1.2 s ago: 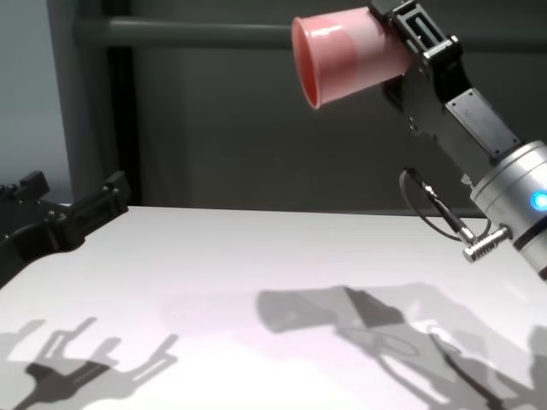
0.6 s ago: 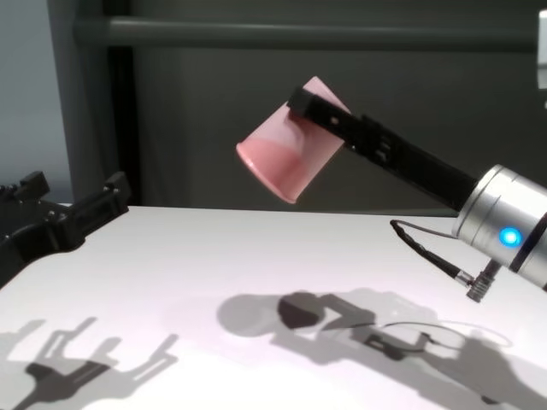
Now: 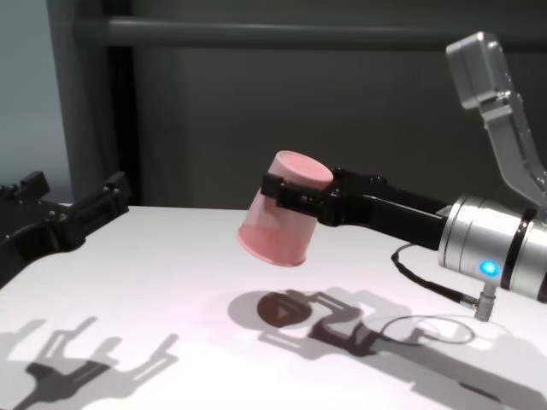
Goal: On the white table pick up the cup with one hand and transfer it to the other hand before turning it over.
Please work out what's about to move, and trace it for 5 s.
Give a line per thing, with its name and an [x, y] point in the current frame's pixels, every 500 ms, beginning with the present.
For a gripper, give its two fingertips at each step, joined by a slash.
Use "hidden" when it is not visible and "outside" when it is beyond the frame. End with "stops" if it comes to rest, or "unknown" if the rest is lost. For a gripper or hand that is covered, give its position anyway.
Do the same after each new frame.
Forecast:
pink plastic cup: [285, 209] [298, 245] [296, 254] [294, 264] [294, 268] [294, 272] stops
robot's right gripper: [266, 174]/[302, 168] [273, 211]/[309, 198] [275, 226]/[311, 212] [269, 231]/[307, 217] [260, 217]/[306, 202] [275, 161]/[328, 145] [342, 124]/[404, 108] [401, 149]/[469, 133] [432, 178]/[503, 162] [444, 196]/[517, 181] [451, 199]/[526, 186]

